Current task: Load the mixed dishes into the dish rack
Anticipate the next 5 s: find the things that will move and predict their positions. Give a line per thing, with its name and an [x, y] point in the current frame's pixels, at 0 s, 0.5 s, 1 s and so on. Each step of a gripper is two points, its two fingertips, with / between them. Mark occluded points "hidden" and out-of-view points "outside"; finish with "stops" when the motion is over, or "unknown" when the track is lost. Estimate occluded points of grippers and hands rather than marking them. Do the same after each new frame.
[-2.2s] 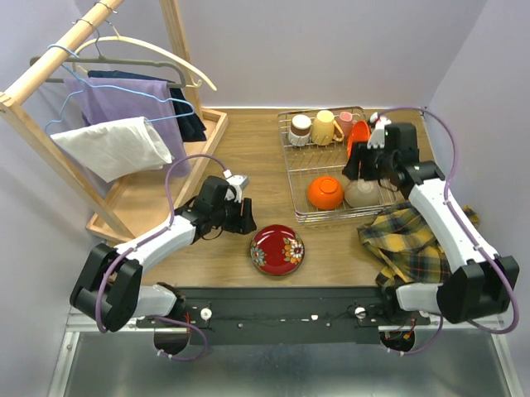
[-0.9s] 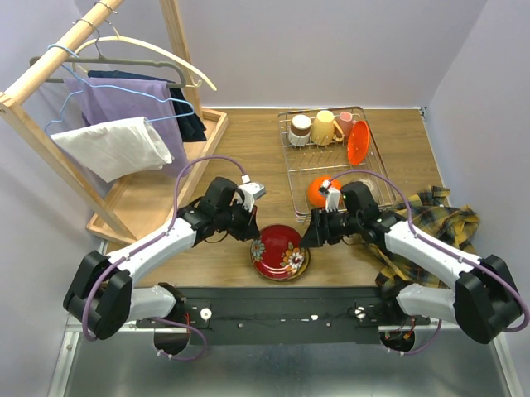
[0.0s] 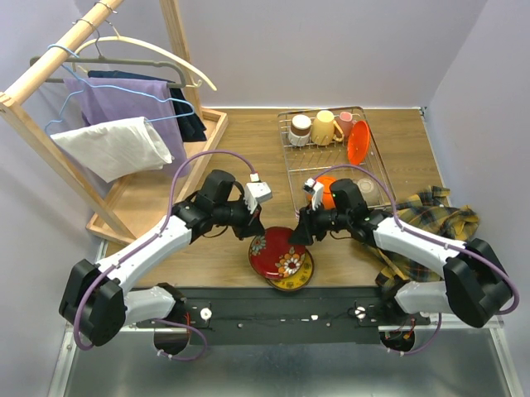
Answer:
red floral plate: [277, 253] [278, 243] [304, 190] [335, 132] [344, 131] [349, 132] [350, 138] [352, 143] stops
robot's left gripper: [266, 231]/[266, 231] [263, 217]/[267, 222] [242, 191]/[250, 202] [240, 191]/[247, 204] [238, 192]/[246, 206] [240, 194]/[248, 207] [240, 194]/[247, 207] [241, 199]/[250, 214] [253, 233]/[261, 247] [261, 245]/[271, 257] [271, 248]/[274, 251]
robot's right gripper: [288, 240]/[295, 234] [287, 234]/[287, 234] [304, 199]/[304, 199] [353, 129]/[353, 129] [362, 124]/[362, 124] [363, 124]/[363, 124] [360, 128]/[360, 128] [352, 130]/[374, 125] [317, 199]/[333, 189] [307, 243]/[322, 238] [307, 246]/[323, 242]

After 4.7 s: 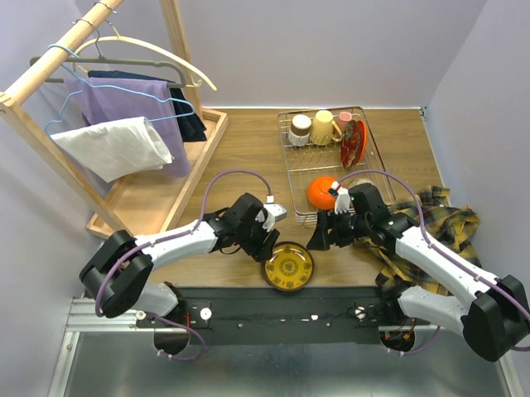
yellow patterned plate: [288, 266] [290, 266] [283, 264] [277, 262] [276, 261] [286, 256] [294, 237] [306, 184] [340, 120] [344, 118] [344, 128]
robot's left gripper: [262, 247]/[272, 257] [276, 246]/[277, 246] [264, 246]/[265, 247] [257, 239]/[257, 239] [259, 263]/[259, 263] [272, 260]/[272, 260] [273, 240]/[273, 240] [254, 222]/[256, 226] [257, 205]/[260, 210] [258, 196]/[261, 202] [255, 194]/[258, 199]
robot's right gripper: [308, 246]/[323, 242] [308, 244]/[324, 241] [303, 259]/[316, 256] [295, 264]/[309, 263] [295, 258]/[311, 258] [300, 256]/[306, 256] [310, 234]/[310, 234] [324, 187]/[324, 187] [360, 115]/[360, 115] [361, 120]/[361, 120] [361, 127]/[361, 127]

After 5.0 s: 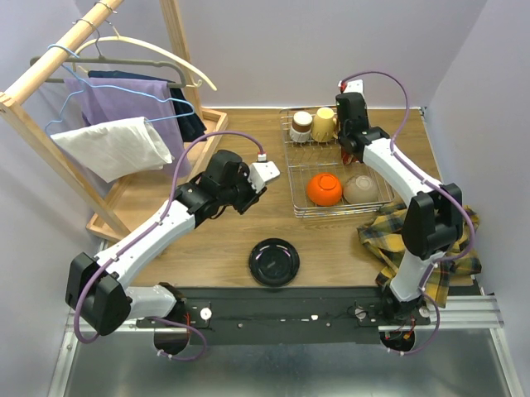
yellow patterned plate: [344, 128] [344, 137] [344, 143] stops
black plate: [274, 262] [274, 262] [274, 262] [274, 262] [274, 262] [274, 263] [273, 264] [263, 250] [274, 232] [284, 221] [287, 210]
robot's left gripper: [255, 194]/[258, 199] [253, 196]/[257, 201] [251, 199]/[260, 210] [253, 211]/[263, 222] [248, 231]/[258, 243] [267, 241]/[269, 245] [264, 241]/[264, 241] [258, 227]/[258, 227] [268, 210]/[268, 210] [277, 198]/[277, 198] [275, 189]/[276, 190]
robot's right gripper: [361, 127]/[361, 127] [361, 136]/[361, 136] [348, 141]/[363, 141] [338, 171]/[359, 170] [312, 233]/[326, 227] [310, 238]/[323, 234] [314, 213]/[330, 204] [311, 189]/[323, 175] [304, 215]/[308, 197] [298, 214]/[300, 201] [295, 200]/[295, 200]

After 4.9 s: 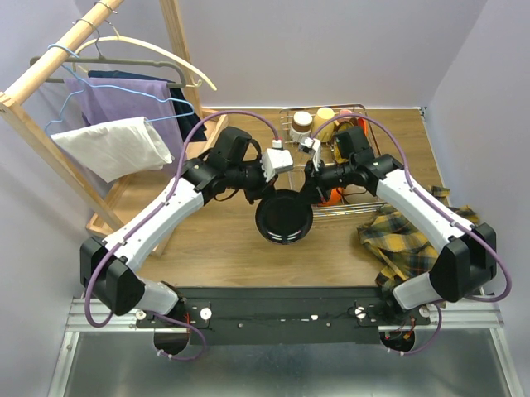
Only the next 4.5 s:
black plate: [284, 216] [296, 188] [322, 143] [350, 121] [344, 132] [340, 140] [338, 142] stops
robot's left gripper: [276, 193]/[276, 193] [256, 145]/[271, 165] [256, 156]/[275, 181] [252, 165]/[270, 187] [245, 167]/[264, 186] [240, 166]/[261, 185] [238, 166]/[259, 185] [238, 168]/[258, 186] [240, 171]/[260, 190] [246, 181]/[264, 201]
robot's right gripper: [295, 201]/[295, 201] [304, 189]/[304, 189] [336, 129]/[336, 129] [367, 114]/[367, 114] [362, 123]/[362, 123] [354, 132]/[354, 132] [348, 139]/[348, 139] [339, 138]/[356, 137] [360, 140]/[391, 139] [393, 164]/[424, 172]

